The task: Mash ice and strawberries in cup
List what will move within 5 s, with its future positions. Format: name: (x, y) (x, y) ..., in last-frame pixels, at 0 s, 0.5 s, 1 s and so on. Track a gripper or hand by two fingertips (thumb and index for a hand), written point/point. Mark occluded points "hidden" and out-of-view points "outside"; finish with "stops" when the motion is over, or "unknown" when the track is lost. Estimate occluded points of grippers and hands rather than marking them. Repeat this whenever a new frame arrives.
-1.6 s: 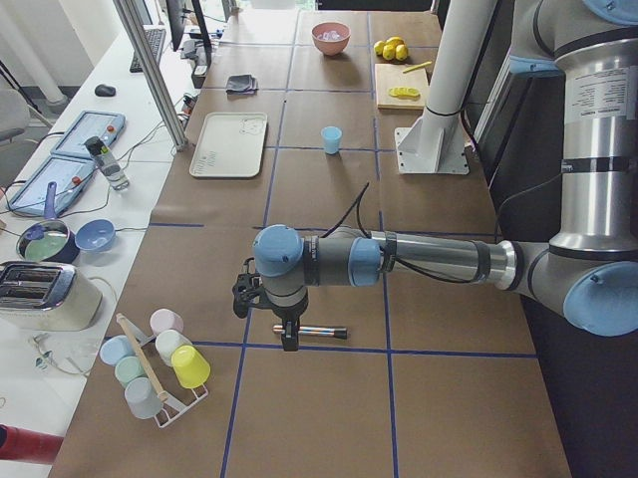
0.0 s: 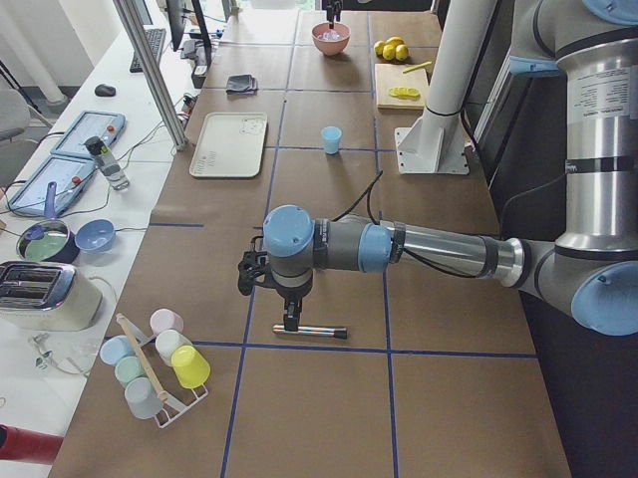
robot's right gripper: (332, 27)/(338, 20) (332, 30)/(339, 22) (334, 33)/(340, 25) (334, 36)/(341, 27) (331, 37)/(338, 29) (331, 38)/(338, 30) (332, 38)/(337, 32) (332, 38)/(335, 35) (328, 35)/(330, 32) (323, 38)/(326, 36) (322, 65)/(324, 64)

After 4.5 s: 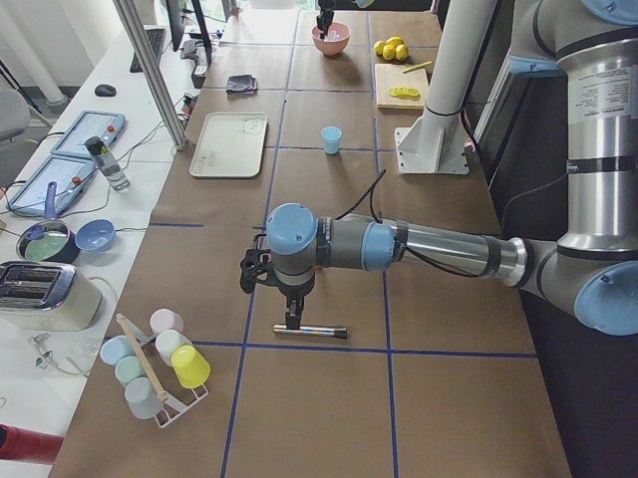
green-handled reacher tool: hidden hidden hidden (59, 43) (69, 49) (81, 56) (93, 64) (117, 87) (129, 101) (134, 109) (136, 112)
human hand on the left: outside outside outside (49, 3)/(46, 9) (50, 2)/(48, 8) (52, 2)/(50, 8) (55, 2)/(54, 8) (88, 27)/(92, 42) (96, 48)/(98, 62) (88, 65)/(86, 75) (82, 70)/(79, 79)
robot's right gripper: (323, 39)/(325, 38) (322, 68)/(325, 67) (328, 103)/(331, 102) (333, 123)/(337, 121) (332, 128)/(337, 126) (326, 125)/(336, 120) (322, 90)/(330, 84) (323, 57)/(327, 48) (328, 34)/(328, 25) stops

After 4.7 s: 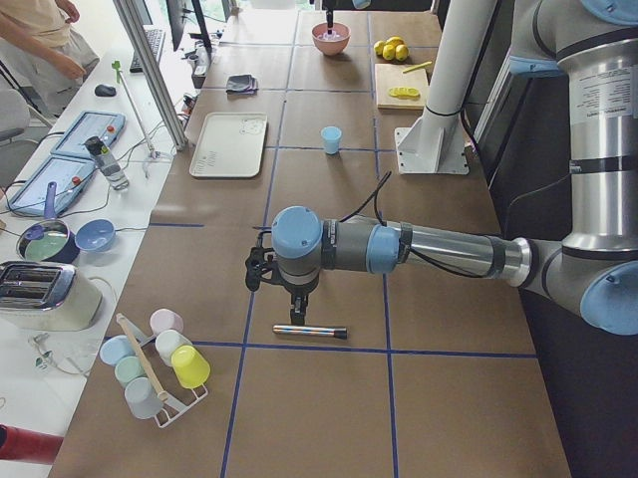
human hand on the left: (85, 71)/(82, 80) (80, 69)/(78, 78) (75, 68)/(73, 77) (71, 67)/(70, 76) outside outside outside outside outside outside outside
robot's right gripper: (330, 32)/(329, 23) (329, 34)/(328, 26) (326, 34)/(325, 27) (326, 35)/(325, 27) (327, 36)/(326, 29) (327, 36)/(326, 29) (327, 36)/(326, 31) (327, 36)/(326, 33) (322, 32)/(322, 30) (317, 42)/(317, 40) (319, 72)/(321, 71)

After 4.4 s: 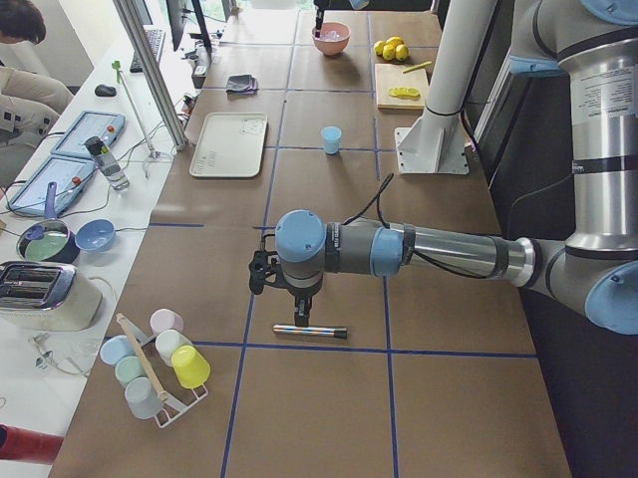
human hand on the right: outside outside outside outside outside (55, 62)/(58, 69) (71, 61)/(74, 68) stops
robot's right gripper: (317, 37)/(318, 35) (317, 64)/(318, 63) (329, 102)/(330, 100) (333, 123)/(335, 122) (332, 129)/(334, 126) (328, 121)/(335, 115) (317, 80)/(325, 75) (320, 39)/(324, 32) (331, 27)/(333, 20) stops

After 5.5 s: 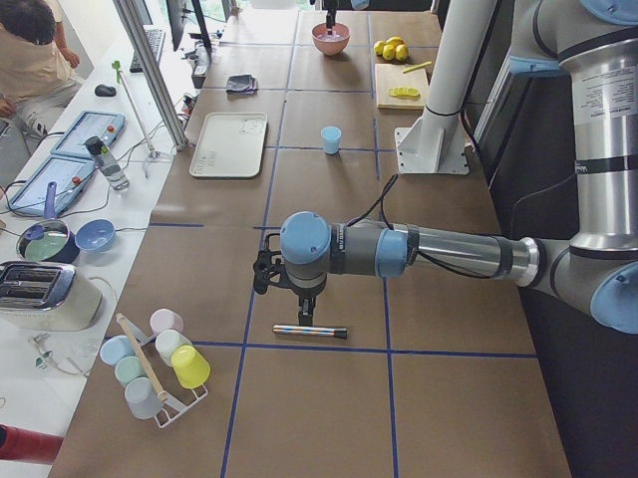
human hand on the left: (14, 106)/(14, 114) (16, 106)/(18, 114) (18, 107)/(22, 115) (20, 108)/(26, 116) stops
robot's right gripper: (331, 33)/(334, 24) (332, 33)/(334, 25) (332, 34)/(335, 26) (333, 34)/(334, 29) (332, 32)/(333, 30) (318, 27)/(319, 25) (311, 50)/(313, 49) (322, 99)/(324, 98) (327, 121)/(329, 120) (331, 128)/(334, 126) (323, 122)/(332, 115)

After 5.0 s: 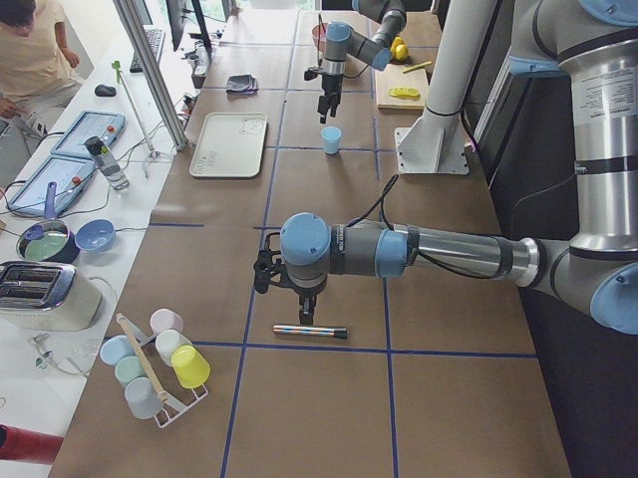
robot's left gripper: (308, 314)/(312, 278) (307, 296)/(312, 263) (316, 271)/(319, 244) (322, 269)/(324, 246) (320, 274)/(322, 252) (319, 275)/(321, 253) (319, 274)/(320, 255) (318, 273)/(319, 258) (312, 255)/(313, 247) (315, 184)/(315, 176) (331, 138)/(330, 131)
robot's right gripper: (324, 124)/(333, 117) (313, 89)/(322, 82) (310, 68)/(316, 60) (310, 65)/(315, 58) (310, 66)/(315, 58) (309, 66)/(315, 58) (309, 66)/(315, 58) (309, 66)/(315, 58) (309, 65)/(315, 58) (309, 64)/(314, 56) (305, 58)/(311, 51)

